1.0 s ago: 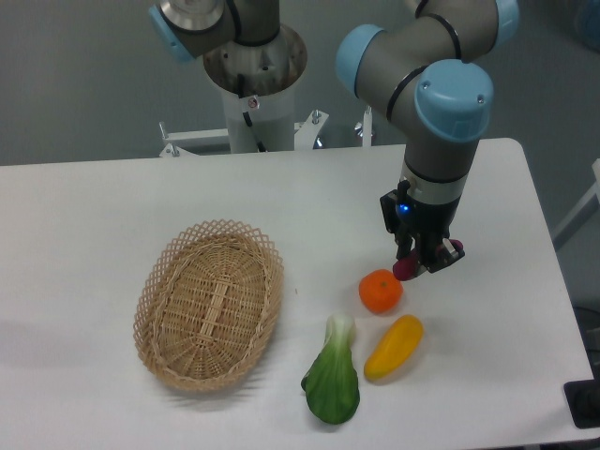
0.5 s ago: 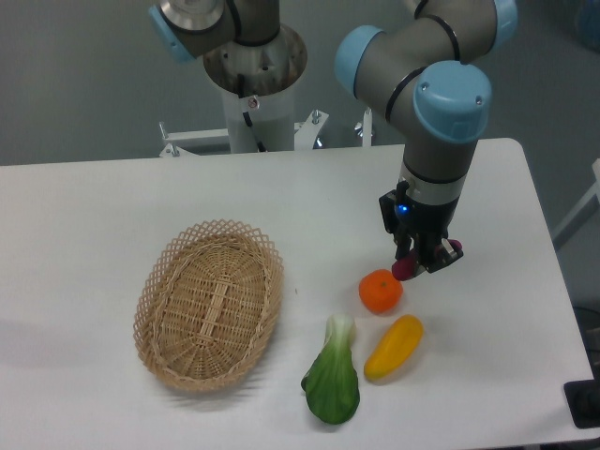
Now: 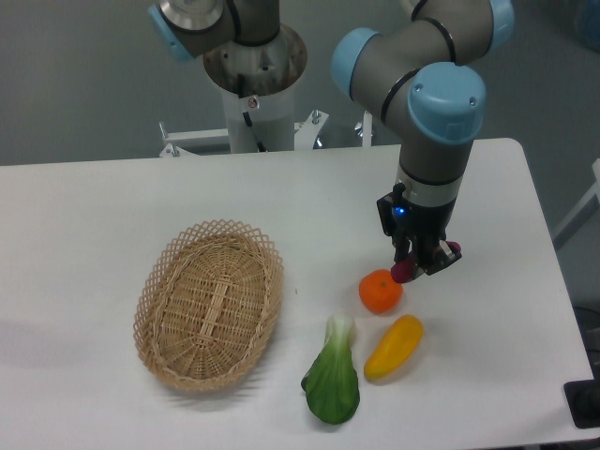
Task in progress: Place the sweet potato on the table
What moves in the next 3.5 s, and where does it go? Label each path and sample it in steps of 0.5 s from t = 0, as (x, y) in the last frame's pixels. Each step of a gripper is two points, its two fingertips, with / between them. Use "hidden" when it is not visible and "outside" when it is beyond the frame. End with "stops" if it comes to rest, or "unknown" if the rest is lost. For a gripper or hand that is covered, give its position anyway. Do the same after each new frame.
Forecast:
purple sweet potato: (426, 262) (441, 257) (439, 246) (424, 240) (413, 247) stops
gripper: (417, 275)/(401, 259) (432, 283)/(416, 269) (428, 250)/(419, 234) (415, 249)/(405, 234) (414, 252)/(396, 227) (445, 255)/(412, 222) (466, 264)/(417, 240) (496, 232)/(442, 210)

